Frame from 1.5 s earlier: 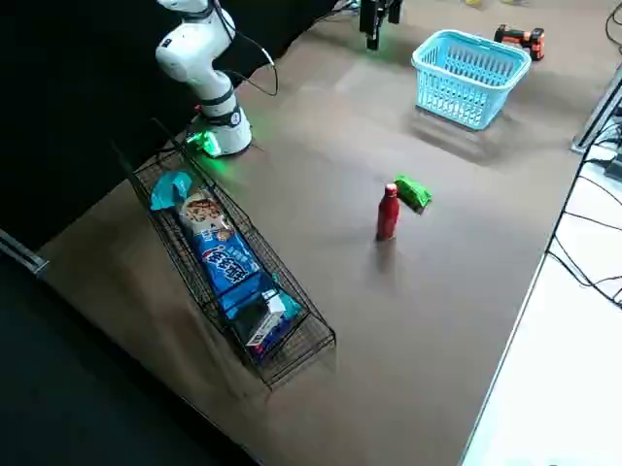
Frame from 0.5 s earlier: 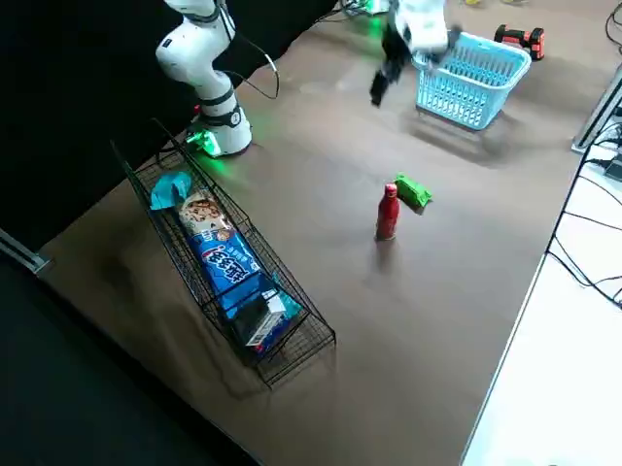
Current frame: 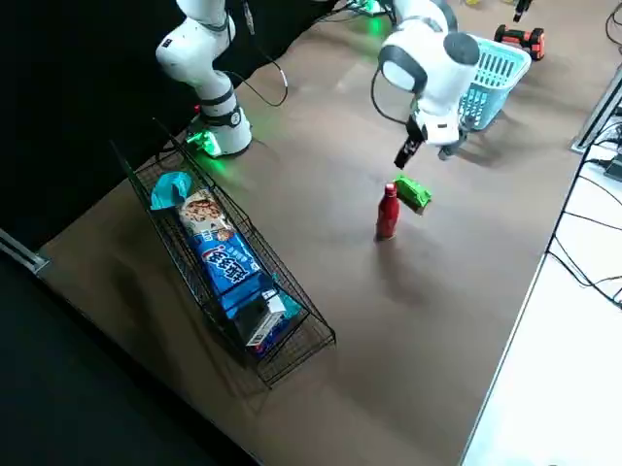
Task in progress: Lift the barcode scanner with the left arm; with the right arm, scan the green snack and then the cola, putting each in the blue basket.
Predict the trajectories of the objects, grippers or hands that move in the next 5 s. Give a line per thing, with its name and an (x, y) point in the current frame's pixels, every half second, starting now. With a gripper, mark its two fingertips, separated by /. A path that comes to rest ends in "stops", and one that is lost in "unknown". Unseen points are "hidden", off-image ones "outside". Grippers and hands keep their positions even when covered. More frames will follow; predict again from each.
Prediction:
green snack packet: (413, 193) (413, 193) (412, 193) (412, 188) (414, 164) (416, 141) (424, 103) (449, 35) (465, 14) hidden hidden
left gripper: (398, 167)/(414, 147) (400, 175)/(413, 159) (402, 184)/(413, 172) (404, 186)/(413, 177) (408, 163)/(416, 155) (411, 141)/(419, 133) (420, 105)/(428, 97) (441, 42)/(453, 35) (457, 23)/(468, 19) (460, 22)/(472, 20) (461, 24)/(473, 23)
right gripper: (516, 21)/(525, 9) (516, 28)/(523, 17) (516, 35)/(522, 26) (516, 41)/(521, 33) outside outside outside outside outside outside outside

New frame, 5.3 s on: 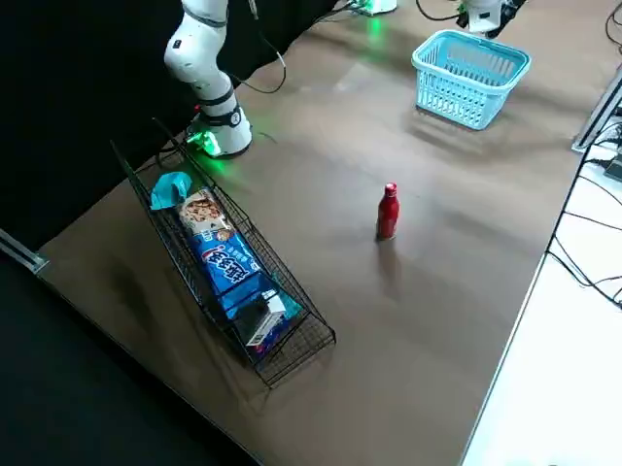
left gripper: (462, 25)/(474, 25) (463, 62)/(475, 64) (463, 79)/(478, 83) (463, 95)/(481, 100) (451, 82)/(482, 83) (435, 77)/(476, 72) (416, 136)/(444, 123) (398, 191)/(413, 172) (393, 194)/(406, 179) (388, 197)/(398, 186) (387, 191)/(395, 184)

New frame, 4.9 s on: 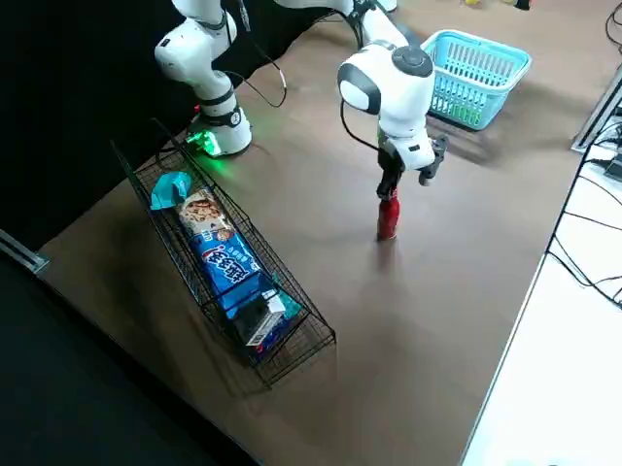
red cola bottle: (388, 213) (409, 148) (430, 83) (452, 28) (471, 12) (469, 10) (467, 7) (462, 27) (457, 53) (449, 70) (444, 75)
black and orange barcode scanner: (515, 0) (509, 0) (503, 0) (499, 0) hidden hidden (479, 2) (488, 2) (500, 3) (512, 10) (516, 22)
left gripper: (384, 199)/(392, 192) (406, 136)/(414, 130) (428, 74)/(435, 68) (450, 19)/(458, 15) (469, 2)/(478, 0) outside outside outside (454, 52)/(461, 49) (449, 61)/(456, 57) (444, 68)/(451, 63)

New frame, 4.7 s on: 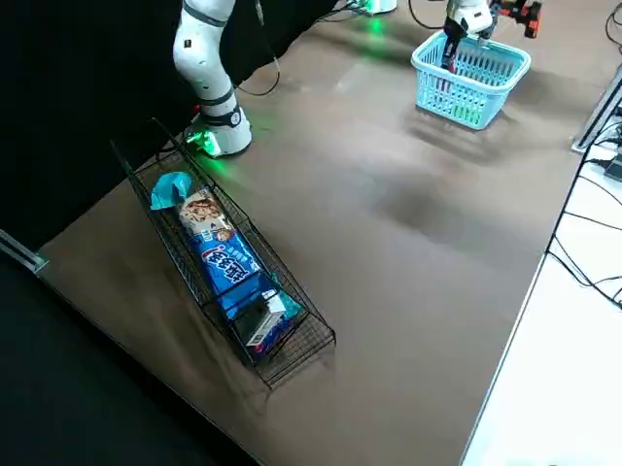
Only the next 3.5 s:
black and orange barcode scanner: (517, 16) (515, 27) (513, 38) (511, 46) stops
left gripper: (445, 68)/(452, 63) (443, 67)/(449, 62) (440, 67)/(447, 62) (440, 65)/(448, 59) (445, 64)/(455, 52) (450, 62)/(462, 45) (433, 64)/(448, 42) (398, 69)/(415, 43)
right gripper: (514, 15)/(519, 7) (513, 25)/(518, 17) (512, 36)/(517, 28) (511, 43)/(516, 35) outside outside outside outside

